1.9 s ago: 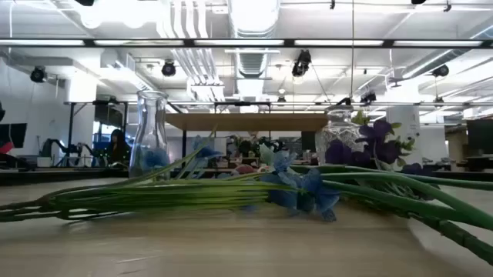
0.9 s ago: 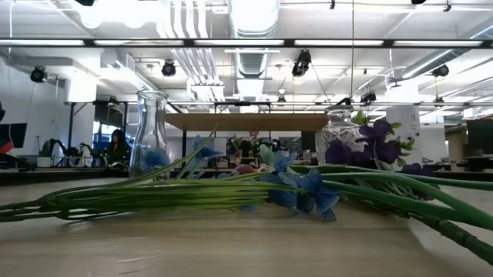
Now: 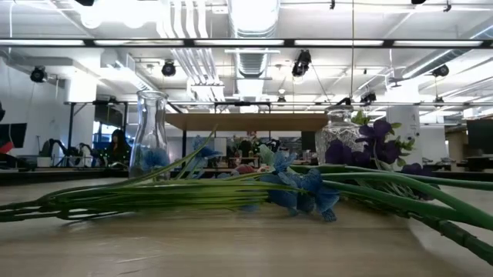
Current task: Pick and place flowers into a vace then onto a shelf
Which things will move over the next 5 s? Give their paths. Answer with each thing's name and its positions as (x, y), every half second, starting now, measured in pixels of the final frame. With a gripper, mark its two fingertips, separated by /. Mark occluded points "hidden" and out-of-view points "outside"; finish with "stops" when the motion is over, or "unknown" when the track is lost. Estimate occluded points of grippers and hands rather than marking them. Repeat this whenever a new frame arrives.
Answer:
robot's left gripper: outside outside outside outside outside outside outside (15, 45)/(15, 45) (25, 49)/(25, 49) stops
robot's right gripper: outside outside outside outside outside outside (324, 3)/(325, 5) (296, 82)/(298, 83) (282, 108)/(291, 112) (302, 129)/(309, 132) (345, 117)/(353, 120)

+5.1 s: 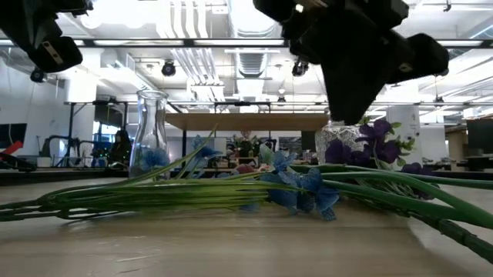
pink tulip: (339, 174) (339, 174) (339, 174) (339, 174) (339, 174) (341, 173) (333, 147) (298, 74) (247, 10) (198, 5) (178, 12)
orange-red tulip: (347, 182) (347, 182) (347, 182) (347, 182) (347, 182) (345, 182) (336, 177) stops
red tulip: (331, 190) (331, 190) (331, 190) (331, 190) (331, 191) (329, 190) (321, 180) (316, 181) stops
robot's left gripper: (26, 49)/(26, 49) (26, 49)/(26, 49) (28, 49)/(28, 49) (30, 47)/(30, 47) (31, 47)/(31, 47) (31, 47)/(31, 47) (31, 47)/(31, 47) (57, 39)/(57, 39) (104, 12)/(104, 12) (112, 39)/(112, 39) (107, 41)/(107, 41)
robot's right gripper: (343, 122)/(351, 125) (347, 138)/(361, 142) (343, 147)/(360, 151) (343, 161)/(355, 164) (345, 174)/(354, 176) (350, 179)/(356, 180) (322, 150)/(322, 150) (271, 64)/(271, 64) outside outside outside

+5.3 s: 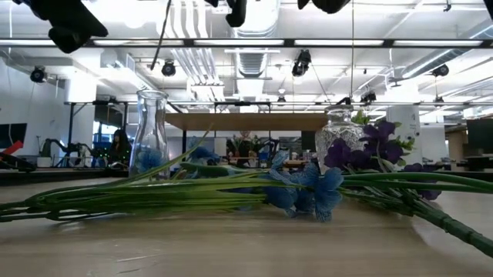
pink tulip: (166, 15) (167, 23) (167, 31) (166, 37) (169, 62) (170, 75) (171, 86) stops
robot's left gripper: (106, 38)/(106, 38) (106, 33)/(106, 33) (104, 31)/(104, 31) (104, 31)/(104, 31) (105, 32)/(105, 32) (105, 32)/(105, 32) (105, 33)/(105, 33) (108, 42)/(108, 42) (109, 48)/(109, 48) (109, 48)/(109, 48) (100, 44)/(100, 44)
robot's right gripper: outside (166, 10)/(166, 10) (167, 16)/(167, 16) (167, 25)/(168, 25) (163, 19)/(169, 26) (160, 0)/(167, 8) (219, 45)/(223, 51) (250, 82)/(252, 89) (278, 111)/(284, 123) (292, 127)/(297, 135) (312, 123)/(315, 132)

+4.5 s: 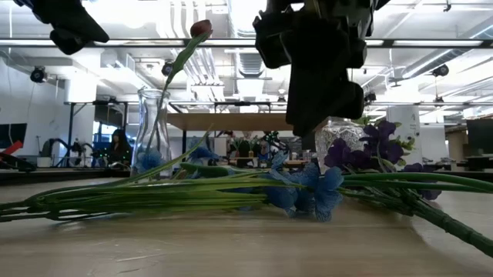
orange-red tulip: (333, 178) (333, 178) (333, 179) (333, 180) (333, 182) (333, 184) (320, 137) (308, 89) (297, 24) hidden hidden
blue flower bunch with long leaves: (183, 193) (183, 193) (183, 193) (183, 193) (183, 193) (183, 193) (178, 194) (173, 194) stops
robot's left gripper: (109, 48)/(109, 48) (100, 44)/(100, 44) (94, 48)/(94, 48) (92, 51)/(92, 51) (91, 51)/(91, 51) (92, 52)/(92, 52) stops
robot's right gripper: (292, 127)/(297, 135) (312, 123)/(315, 132) (306, 125)/(311, 132) (309, 174)/(315, 178) (301, 183)/(307, 187) (299, 186)/(304, 189) (286, 156)/(286, 156) (267, 86)/(267, 86) (264, 16)/(264, 16) outside outside

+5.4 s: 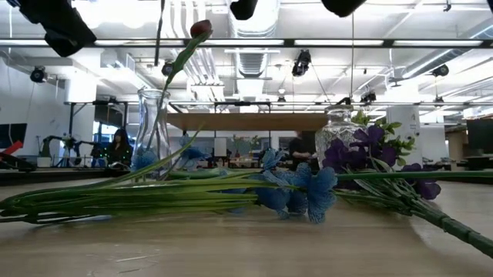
orange-red tulip: (162, 8) (164, 12) (163, 17) (161, 24) (162, 37) (169, 64) (175, 73) stops
robot's left gripper: (95, 49)/(95, 49) (97, 49)/(97, 49) (98, 50)/(98, 50) (98, 50)/(98, 50) (99, 50)/(99, 50) (99, 50)/(99, 50) (99, 50)/(99, 50) (99, 50)/(99, 50) (99, 50)/(99, 50) (117, 43)/(117, 43) (80, 51)/(80, 51)
robot's right gripper: outside outside outside outside (163, 1)/(165, 2) (160, 0)/(166, 8) outside outside outside (290, 23)/(290, 36) (278, 71)/(282, 84)

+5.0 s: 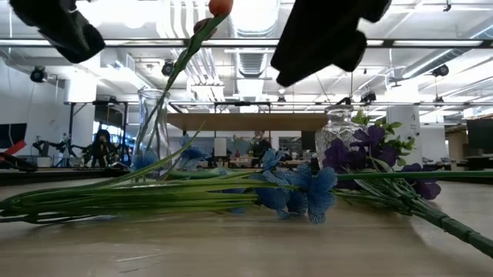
red tulip: (308, 178) (308, 178) (308, 178) (308, 178) (308, 178) (308, 178) (308, 178) (306, 171) (293, 135) (279, 66) (266, 31)
robot's left gripper: (80, 51)/(80, 51) (70, 72)/(70, 72) (25, 95)/(25, 95) (23, 101)/(23, 101) (21, 104)/(21, 104) (22, 104)/(22, 104) (22, 105)/(22, 105) (21, 107)/(21, 107) (22, 107)/(22, 107) (22, 106)/(22, 106) (27, 101)/(27, 101)
robot's right gripper: (278, 71)/(282, 84) (290, 101)/(292, 113) (297, 137)/(299, 145) (291, 165)/(297, 169) (293, 172)/(297, 174) (294, 178)/(296, 179) (290, 179)/(292, 180) (292, 186)/(292, 187) (288, 137)/(288, 137) (280, 96)/(280, 96) outside

